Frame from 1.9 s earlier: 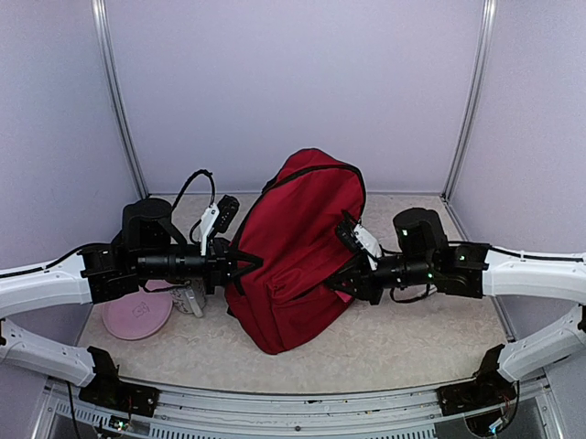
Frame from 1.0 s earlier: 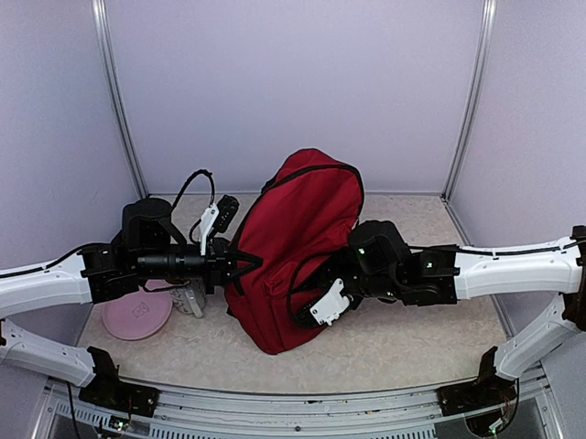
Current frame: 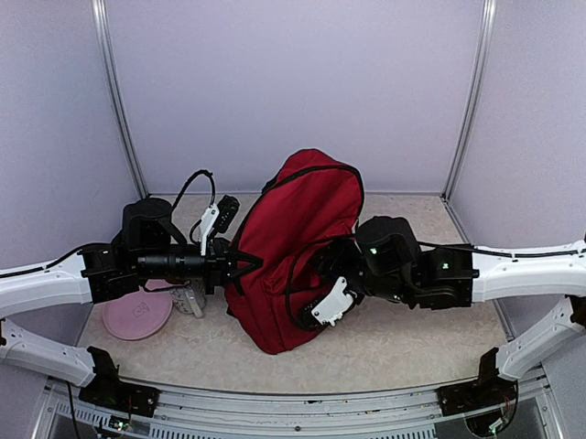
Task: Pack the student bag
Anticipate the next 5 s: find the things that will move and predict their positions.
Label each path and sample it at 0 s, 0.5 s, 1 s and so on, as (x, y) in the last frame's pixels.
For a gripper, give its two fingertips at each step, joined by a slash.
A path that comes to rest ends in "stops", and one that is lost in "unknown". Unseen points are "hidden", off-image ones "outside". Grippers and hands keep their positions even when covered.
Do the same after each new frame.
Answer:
white pen with pale pink cap: hidden (425, 292) (425, 292) (425, 292) (424, 292) (418, 296) (413, 300) (409, 303) (411, 304) (410, 302) (393, 282)
robot's right gripper: (320, 273)/(307, 257) (401, 189)/(418, 184) (445, 274)/(464, 279) (439, 279)/(452, 281) (431, 274)/(445, 276) (421, 282)/(433, 283) (398, 284)/(410, 284) (403, 286)/(419, 285) (406, 303)/(413, 303) (409, 303)/(409, 303) (393, 277)/(394, 277)

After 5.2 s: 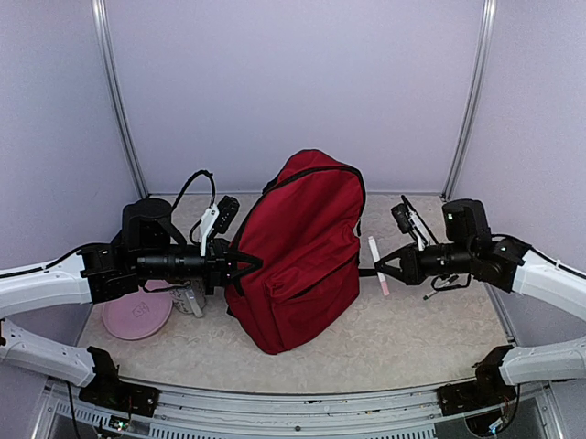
white pen with pale pink cap: (379, 266) (348, 266) (323, 267) (325, 273) hidden hidden hidden hidden hidden hidden hidden
white marker with dark blue cap: (441, 287) (441, 287) (441, 287) (441, 287) (441, 287) (441, 287) (441, 287) (441, 287) (418, 290) (405, 293) (408, 297)
robot's right gripper: (377, 266)/(377, 266) (335, 282)/(335, 281) (314, 264)/(314, 263) (329, 273)/(328, 273) (331, 268)/(328, 255) (334, 261)/(336, 230) (429, 238)/(460, 235) (431, 277)/(456, 280) (423, 281)/(438, 281) (397, 295)/(406, 291) (406, 292)/(406, 292)

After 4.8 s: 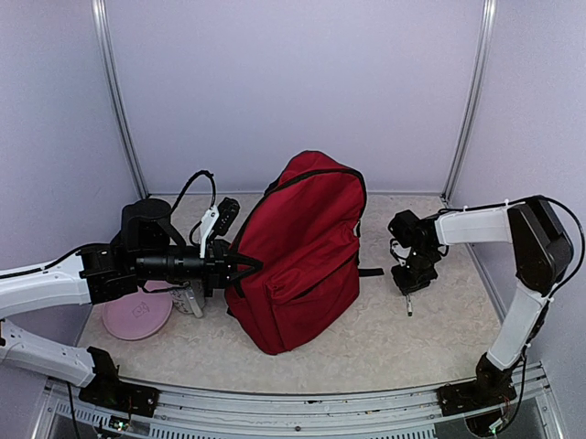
red backpack: (297, 252) (297, 252) (297, 252) (297, 252) (297, 252) (297, 252) (297, 252) (297, 252) (297, 252) (299, 254) (315, 250)
white marker with dark blue cap: (407, 296) (409, 298) (359, 229) (327, 278) (322, 277) hidden hidden hidden hidden hidden hidden
robot's right gripper: (405, 292)/(411, 290) (406, 290)/(406, 290) (357, 229)/(357, 229) (316, 294)/(316, 294) (322, 266)/(322, 266) (333, 266)/(331, 260) (334, 264)/(336, 237) (371, 258)/(380, 247) (363, 247)/(376, 232) (353, 223)/(360, 205) (364, 220)/(364, 220)

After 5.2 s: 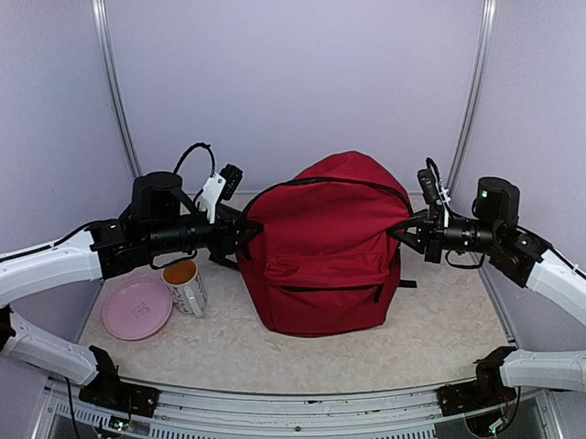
red backpack: (325, 247) (331, 247) (331, 245) (331, 244) (329, 245) (328, 245) (329, 246) (332, 248) (333, 256) stops
robot's left gripper: (252, 220)/(261, 227) (241, 167)/(271, 178) (259, 195)/(285, 211) (365, 318)/(377, 330) (369, 286)/(379, 292) (367, 291)/(368, 291) (313, 274)/(314, 274) (309, 290)/(309, 291) (327, 298)/(328, 299) (325, 300)/(325, 300) (322, 299)/(323, 300)
robot's right gripper: (387, 228)/(387, 228) (385, 233)/(385, 233) (386, 226)/(386, 226) (383, 227)/(383, 227) (378, 229)/(378, 229) (380, 229)/(380, 229) (386, 240)/(386, 240) (369, 238)/(374, 234) (391, 255)/(397, 249) (377, 310)/(378, 302) (347, 325)/(356, 313)

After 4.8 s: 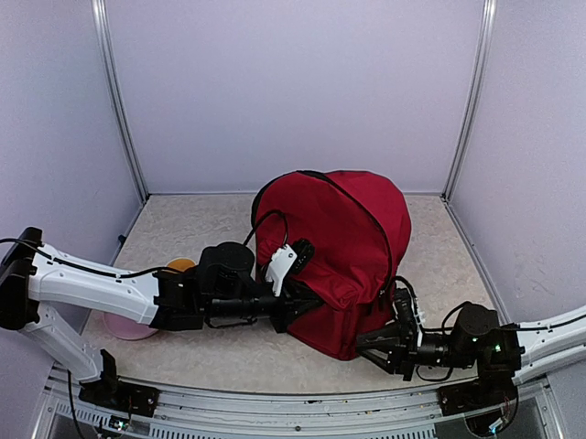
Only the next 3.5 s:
robot's left gripper: (322, 298)/(323, 298) (322, 300)/(323, 300) (317, 297)/(317, 298) (267, 265)/(268, 265) (260, 268)/(260, 268) (256, 210)/(256, 210) (218, 192)/(248, 192) (164, 178)/(191, 169)
robot's right gripper: (356, 345)/(358, 337) (344, 308)/(362, 291) (335, 291)/(335, 291) (367, 287)/(367, 287) (388, 282)/(388, 282) (397, 211)/(397, 211) (401, 189)/(432, 186) (427, 188)/(455, 191)

